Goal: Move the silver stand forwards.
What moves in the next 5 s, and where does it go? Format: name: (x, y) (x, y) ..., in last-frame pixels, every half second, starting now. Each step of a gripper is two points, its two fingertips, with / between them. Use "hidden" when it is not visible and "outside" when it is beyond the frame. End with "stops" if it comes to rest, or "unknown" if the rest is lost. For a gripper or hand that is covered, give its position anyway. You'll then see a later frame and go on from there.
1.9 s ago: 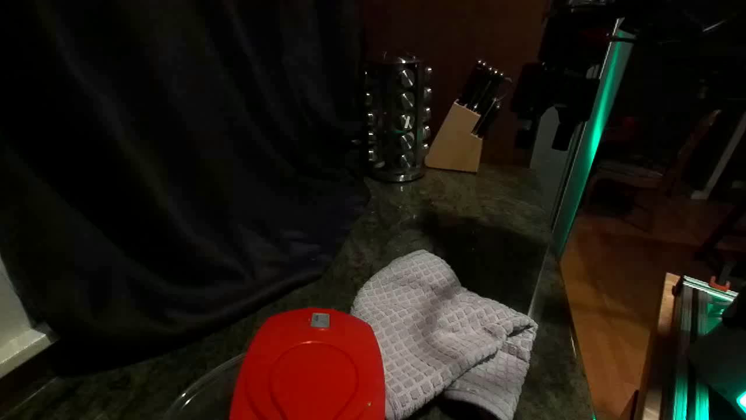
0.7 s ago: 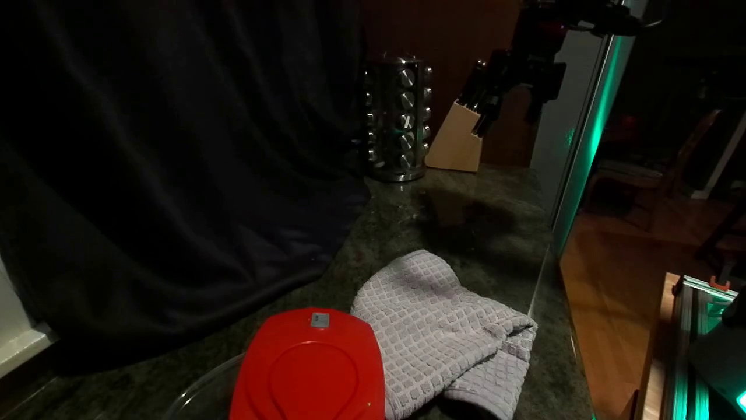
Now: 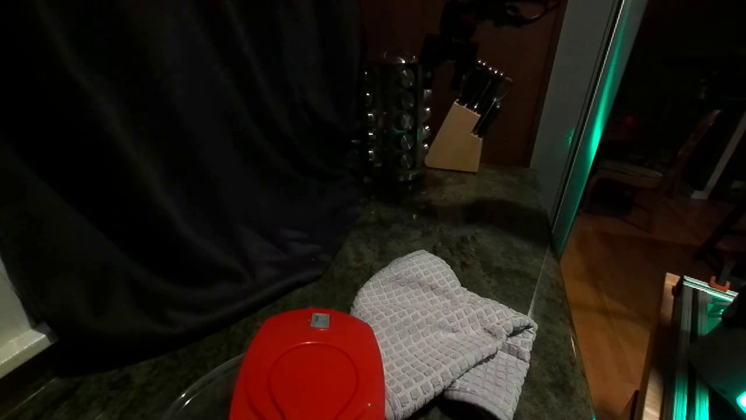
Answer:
black robot gripper: (424, 83)/(456, 89) (410, 61)/(438, 64) (406, 56)/(434, 57) (402, 54)/(429, 54) (395, 55)/(419, 55) (395, 55)/(413, 55) (397, 56)/(408, 56) stops

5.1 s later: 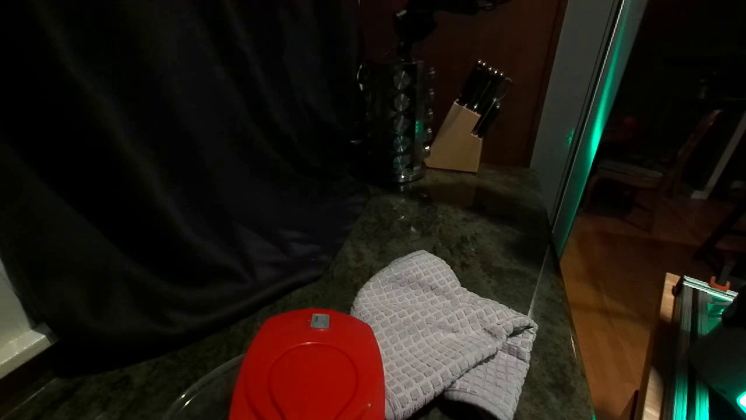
black robot gripper: (400, 56)/(406, 56) (399, 55)/(405, 55) (399, 54)/(405, 54) (400, 13)/(406, 13) (407, 8)/(415, 8) outside outside (402, 5)/(416, 0) (399, 11)/(413, 20) (395, 17)/(409, 41) (393, 26)/(406, 56)

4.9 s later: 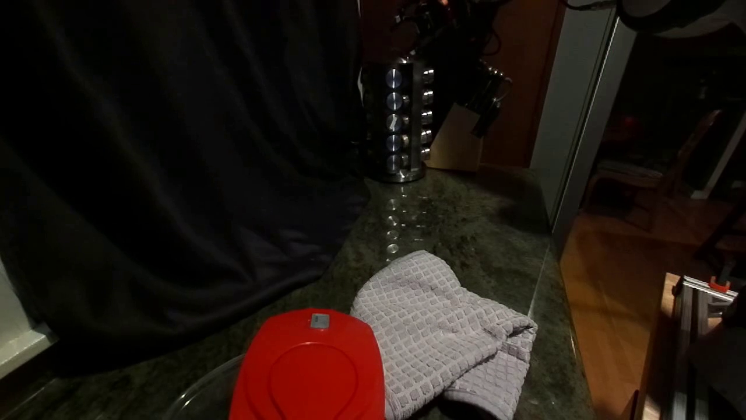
black robot gripper: (393, 22)/(407, 56) (393, 36)/(406, 56) (394, 48)/(404, 56) (395, 49)/(403, 56) stops

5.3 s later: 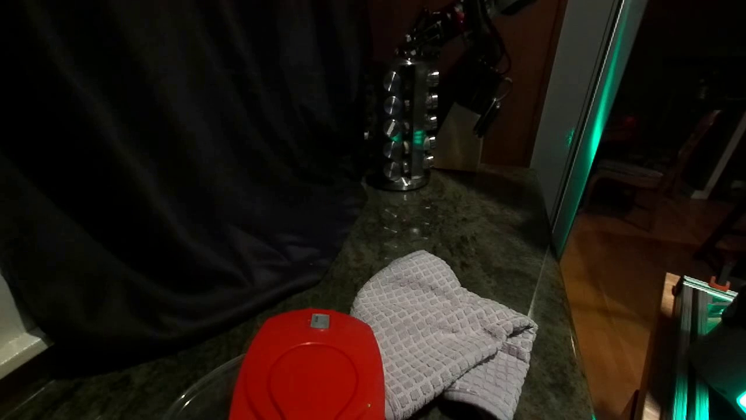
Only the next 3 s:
black robot gripper: (401, 50)/(407, 55) (404, 50)/(410, 55) (408, 50)/(413, 55) (411, 49)/(417, 55) (413, 45)/(422, 54) outside outside

